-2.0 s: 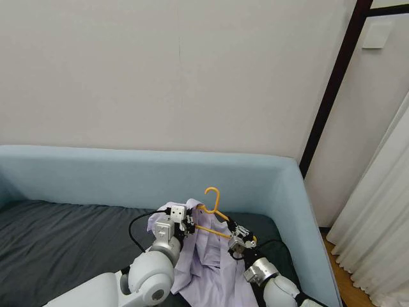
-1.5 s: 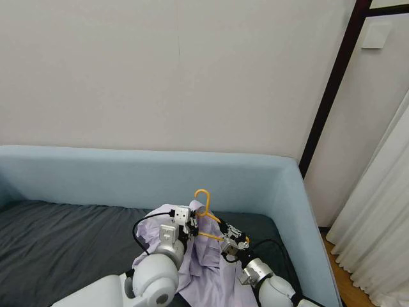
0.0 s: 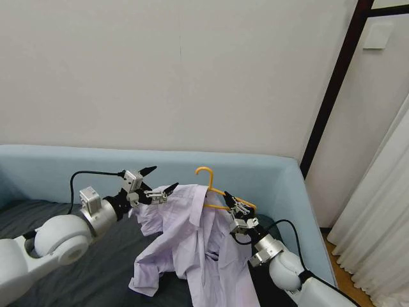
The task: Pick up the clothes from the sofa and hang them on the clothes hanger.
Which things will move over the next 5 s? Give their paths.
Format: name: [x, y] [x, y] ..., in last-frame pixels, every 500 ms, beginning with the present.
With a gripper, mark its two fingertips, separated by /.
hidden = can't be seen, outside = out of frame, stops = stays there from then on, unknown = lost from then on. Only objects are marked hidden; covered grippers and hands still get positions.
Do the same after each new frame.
lavender short-sleeved shirt: [197, 244] [197, 245] [197, 246] [196, 246] [195, 247] [193, 247] [192, 246] [192, 247] [192, 248] stops
orange plastic hanger: [208, 194] [213, 196] [215, 198] [213, 198] [211, 199] [207, 198] [205, 196] [206, 197] [206, 199] [202, 202] [198, 205]
robot's left gripper: [157, 167]/[177, 182] [174, 172]/[183, 192] [187, 176]/[190, 196] [188, 194]/[188, 204] [190, 202]/[190, 202] [186, 203]/[186, 203] [184, 199]/[184, 200] [186, 202]/[186, 202] [185, 203]/[185, 204] [183, 207]/[183, 208] [177, 210]/[177, 210]
robot's right gripper: [226, 194]/[225, 194] [232, 195]/[231, 196] [233, 197]/[233, 198] [232, 197]/[231, 198] [229, 197]/[229, 198] [227, 199]/[227, 199] [245, 202]/[233, 211] [257, 236]/[241, 248] [251, 237]/[241, 243] [244, 241]/[242, 242] [245, 234]/[245, 234]

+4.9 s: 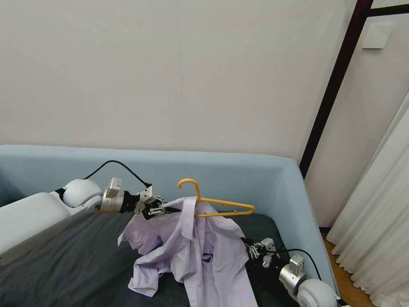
lavender short-sleeved shirt: [190, 251] [194, 250] [197, 248] [197, 243] [198, 237] [207, 231] [215, 215] [205, 218] [203, 222] [200, 224] [199, 226]
orange plastic hanger: [199, 204] [193, 209] [187, 214] [184, 210] [193, 203] [209, 189] [214, 167] [205, 166] [206, 172] [206, 178] [204, 182]
robot's left gripper: [178, 209]/[178, 210] [173, 214]/[173, 215] [165, 217]/[165, 218] [160, 211]/[160, 212] [177, 207]/[177, 207] [190, 195]/[190, 196] [193, 174]/[193, 175] [181, 172]/[182, 173] [183, 177]/[184, 178] [184, 185]/[184, 186] [184, 190]/[184, 191]
robot's right gripper: [243, 237]/[243, 237] [250, 221]/[250, 221] [252, 202]/[252, 202] [249, 188]/[249, 188] [231, 184]/[231, 184] [217, 189]/[217, 189] [229, 202]/[228, 202] [241, 200]/[231, 208] [255, 190]/[230, 195] [247, 190]/[224, 189] [240, 194]/[223, 194]

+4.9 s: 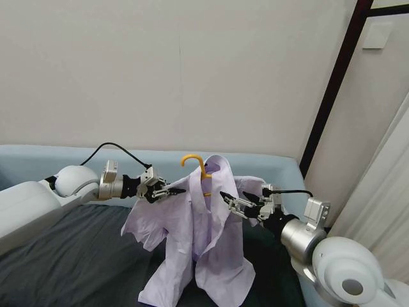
lavender short-sleeved shirt: [199, 226] [198, 226] [197, 227] [199, 226] [205, 226] [207, 226] [212, 223] [210, 221] [207, 218] [221, 227] [226, 234]
orange plastic hanger: [204, 182] [203, 182] [202, 183] [208, 181] [220, 182] [218, 179] [220, 175] [214, 171] [210, 166] [227, 178] [233, 187]
robot's left gripper: [183, 190]/[183, 190] [181, 189]/[181, 190] [179, 192]/[179, 193] [185, 189]/[185, 189] [198, 194]/[198, 194] [200, 191]/[200, 191] [204, 188]/[204, 188] [191, 184]/[191, 185] [182, 172]/[182, 173] [197, 182]/[197, 183] [209, 191]/[208, 191]
robot's right gripper: [243, 193]/[224, 193] [236, 193]/[229, 193] [232, 193]/[232, 193] [250, 174]/[250, 174] [253, 169]/[253, 169] [248, 176]/[248, 176] [234, 189]/[234, 189] [234, 204]/[228, 215] [253, 170]/[231, 194] [270, 171]/[255, 196] [273, 183]/[260, 207]

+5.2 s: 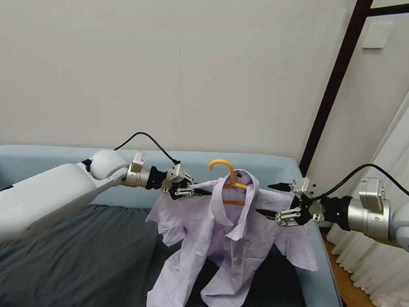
lavender short-sleeved shirt: [225, 237] [225, 243] [229, 236] [234, 229] [249, 200] [261, 185] [266, 189] [264, 191] [264, 193] [262, 194] [261, 195]
orange plastic hanger: [233, 189] [232, 200] [237, 189] [242, 179] [258, 138] [268, 116] [269, 123] [265, 127] [263, 129] [262, 131] [260, 133]
robot's left gripper: [209, 193]/[209, 193] [209, 198]/[208, 199] [208, 193]/[208, 194] [194, 169]/[194, 187] [180, 156]/[192, 181] [195, 133]/[217, 152] [199, 131]/[224, 137] [212, 139]/[237, 143] [222, 142]/[242, 146] [231, 148]/[236, 149] [231, 142]/[231, 142]
robot's right gripper: [268, 191]/[259, 211] [264, 208]/[261, 213] [259, 212]/[258, 214] [269, 192]/[267, 194] [275, 160]/[274, 161] [292, 130]/[290, 130] [290, 142]/[288, 143] [289, 144]/[287, 145] [285, 147]/[283, 147] [285, 147]/[283, 148] [284, 150]/[282, 151]

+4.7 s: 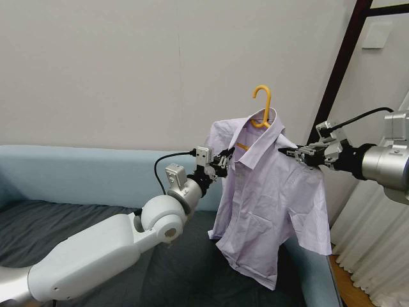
lavender short-sleeved shirt: [262, 194] [260, 195] [258, 196] [256, 199] [254, 200] [268, 181] [295, 149] [331, 137] [355, 145] [355, 148] [351, 138]
orange plastic hanger: [261, 132] [260, 134] [258, 136] [260, 140] [261, 141] [282, 119] [317, 83] [365, 63] [400, 65] [397, 72] [384, 62]
robot's left gripper: [232, 149]/[232, 149] [227, 137]/[228, 137] [217, 148]/[221, 148] [180, 168]/[200, 175] [137, 181]/[163, 183] [118, 222]/[146, 221] [122, 241]/[153, 239] [125, 240]/[156, 238] [130, 239]/[160, 238] stops
robot's right gripper: [284, 147]/[282, 148] [284, 149]/[282, 150] [281, 150]/[279, 151] [282, 156]/[280, 157] [279, 158]/[277, 158] [282, 145]/[280, 145] [322, 99]/[320, 99] [394, 76]/[391, 76] outside outside [402, 72]/[398, 73]

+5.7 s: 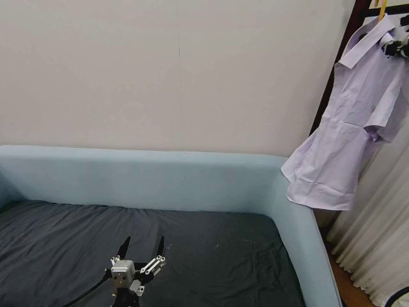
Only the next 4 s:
lavender short-sleeved shirt: [348, 115] [348, 113] [343, 114] [339, 117] [337, 118] stops
orange plastic hanger: [373, 35] [376, 34] [371, 37] [367, 44] [363, 48] [360, 48] [359, 49] stops
robot's right gripper: [391, 41]/[388, 42] [397, 37]/[394, 38] [378, 45]/[375, 45] [374, 48]/[372, 48] [375, 50]/[367, 50] [383, 38]/[355, 39] [301, 101]/[277, 98] [318, 194]/[292, 195] [334, 237]/[300, 239]

